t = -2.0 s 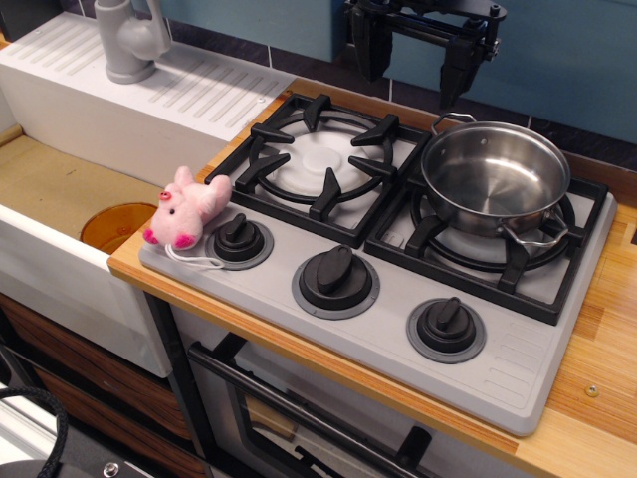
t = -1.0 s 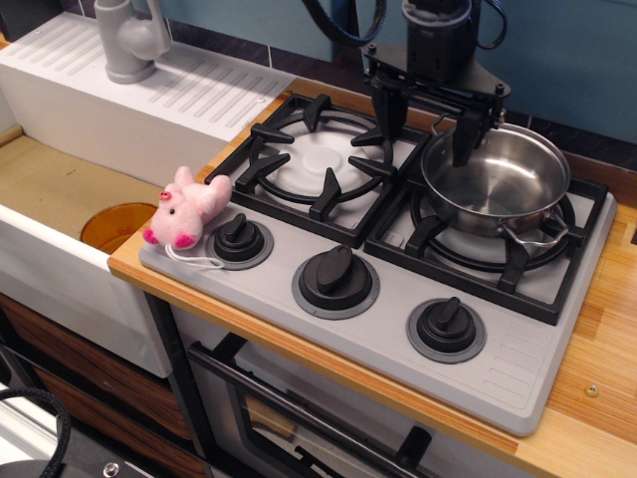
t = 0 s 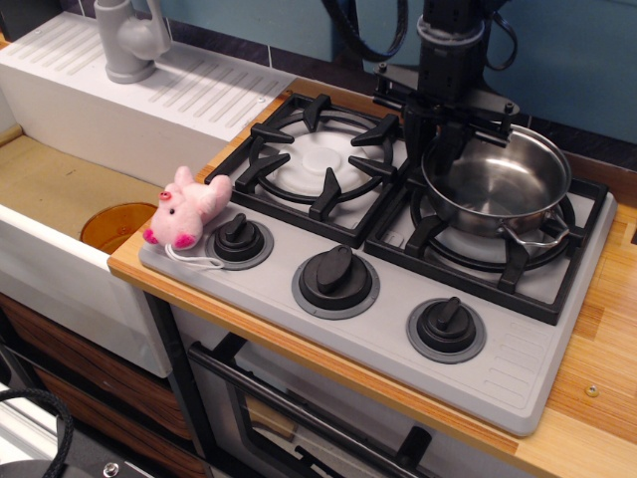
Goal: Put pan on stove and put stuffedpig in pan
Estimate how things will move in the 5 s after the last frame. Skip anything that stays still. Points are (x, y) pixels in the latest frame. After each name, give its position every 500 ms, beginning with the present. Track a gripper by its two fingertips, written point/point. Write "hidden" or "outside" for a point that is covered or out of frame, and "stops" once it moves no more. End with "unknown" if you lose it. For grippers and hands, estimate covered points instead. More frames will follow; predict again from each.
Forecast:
steel pan: (497, 179) (499, 177) (485, 162) (474, 111) (414, 78) (361, 68) (318, 78) (309, 109) (303, 115) stops
black robot gripper: (415, 162)/(440, 171) (419, 156)/(438, 162) (413, 126)/(431, 132) (401, 69)/(419, 75) (343, 37)/(359, 43) (294, 25)/(309, 31) (257, 42)/(272, 47) (258, 56)/(278, 64) (272, 30)/(324, 51) (277, 18)/(332, 41) (289, 11)/(344, 37)

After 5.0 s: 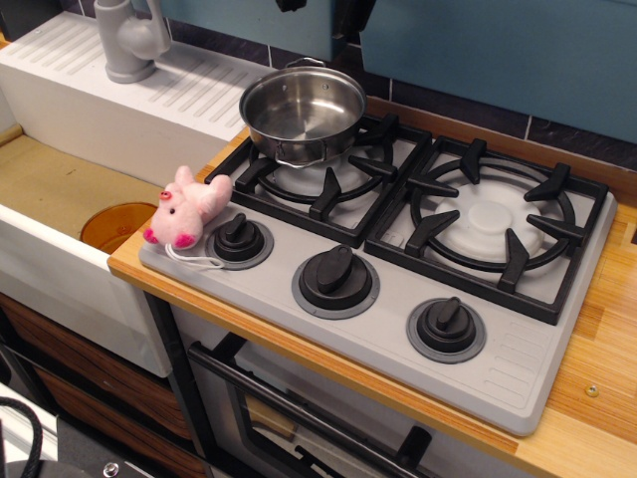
pink stuffed pig: (187, 208) (187, 208) (187, 208) (187, 208) (187, 208) (186, 208) (178, 207) (177, 193) (165, 125) (215, 30) (263, 11)
black robot gripper: (289, 11)/(344, 37) (236, 11)/(291, 39) (174, 51)/(233, 85) (150, 121)/(208, 159) (151, 165)/(206, 205) (148, 186)/(203, 224) (136, 216)/(190, 251) (143, 206)/(185, 232) (131, 140)/(173, 164) (188, 38)/(225, 61) (237, 22)/(270, 43)

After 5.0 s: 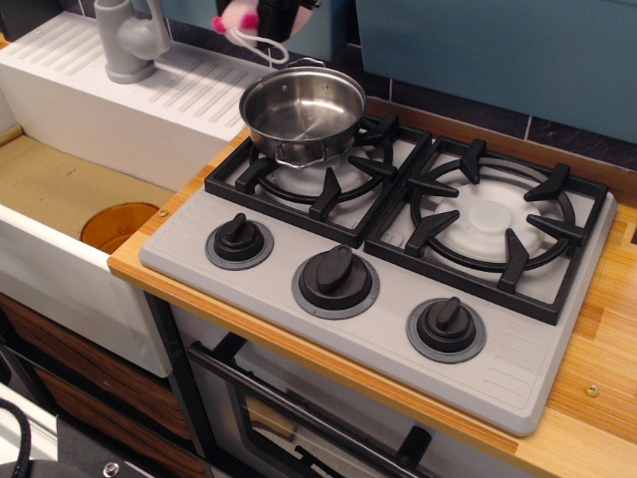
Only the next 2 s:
pink stuffed pig: (263, 11) (282, 95) (287, 113) stops
black robot gripper: (237, 22)/(270, 43) (235, 22)/(290, 49) (241, 24)/(301, 52) (270, 20)/(332, 43) (288, 18)/(351, 38)

